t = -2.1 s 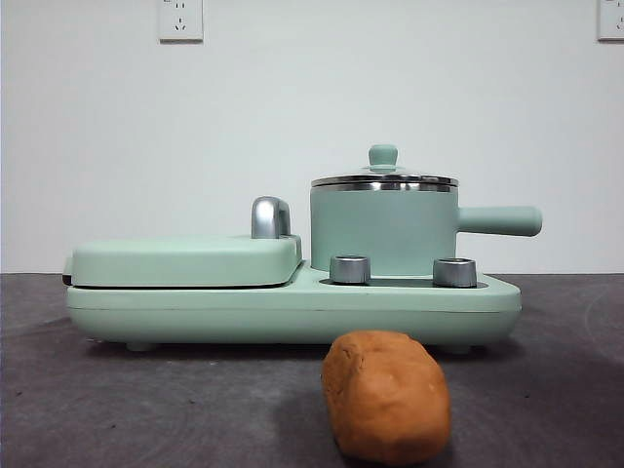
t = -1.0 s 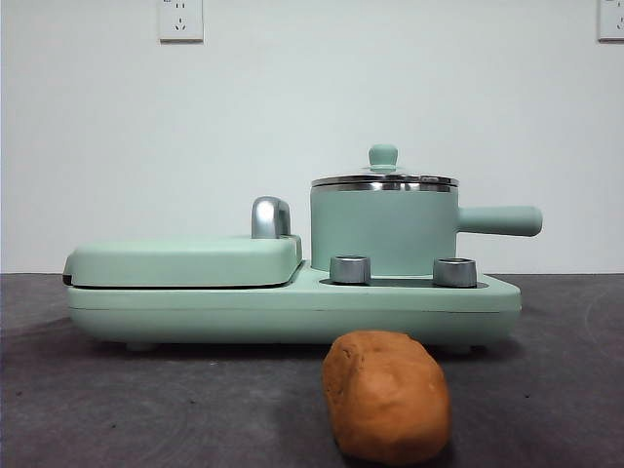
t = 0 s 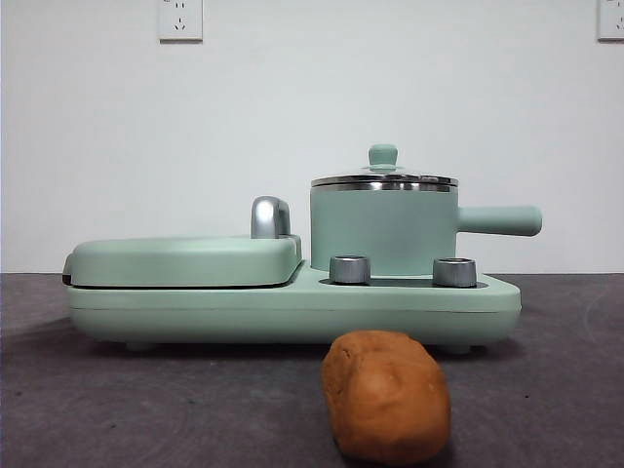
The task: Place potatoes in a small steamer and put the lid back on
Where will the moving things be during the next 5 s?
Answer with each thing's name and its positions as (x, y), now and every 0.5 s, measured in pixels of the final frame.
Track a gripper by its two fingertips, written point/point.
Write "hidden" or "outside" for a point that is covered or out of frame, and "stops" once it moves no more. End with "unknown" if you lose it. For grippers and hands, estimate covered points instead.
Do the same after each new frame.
glass lid with green knob: (384, 173) (384, 173) (384, 173) (384, 173) (384, 173) (384, 173) (384, 173) (384, 173) (384, 173) (384, 172) (365, 149)
left gripper: outside (194, 9)/(232, 0) (312, 18)/(361, 2) (345, 95)/(399, 50) (341, 140)/(404, 118) (352, 139)/(413, 120) (356, 163)/(417, 147) (367, 165)/(417, 163) (383, 166)/(404, 164) (383, 166)/(404, 164) (363, 139)/(384, 136)

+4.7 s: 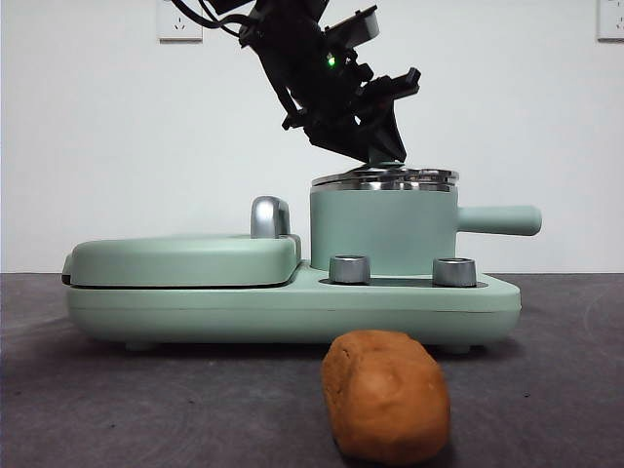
glass lid with green knob: (385, 170) (352, 136) (308, 124) (276, 120) (250, 116) (249, 116) (249, 116) (249, 116) (254, 115) (282, 111) (332, 99)
orange-brown potato: (386, 397) (386, 397) (386, 397) (386, 397) (382, 373) (367, 231) (387, 126) (395, 194) hidden hidden hidden
left gripper: (383, 163)/(404, 161) (350, 123)/(372, 120) (310, 108)/(332, 105) (279, 105)/(301, 102) (253, 101)/(275, 98) (253, 101)/(274, 98) (253, 101)/(274, 98) (253, 101)/(274, 98) (258, 101)/(280, 97) (286, 95)/(308, 91) (334, 83)/(357, 78)
right gripper: outside outside (484, 36)/(571, 116) (383, 232)/(502, 273) (298, 382)/(434, 386) (325, 254)/(403, 241) (362, 137)/(409, 135) (370, 205)/(416, 203) (413, 123)/(466, 131) (509, 53)/(570, 76) outside

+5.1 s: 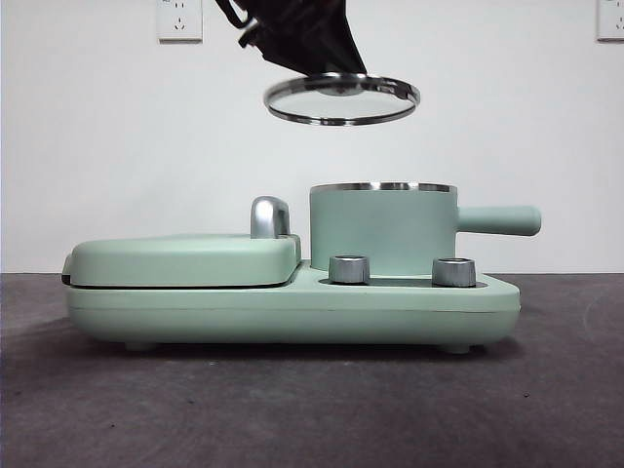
glass lid with green knob: (342, 97) (367, 135) (384, 165) (386, 172) stops
left gripper: (344, 80)/(367, 75) (366, 122)/(389, 117) (382, 155)/(405, 149) (383, 163)/(406, 159) (382, 164)/(404, 160) (376, 164)/(410, 161) (358, 147)/(413, 136) (294, 29)/(346, 0) outside outside outside

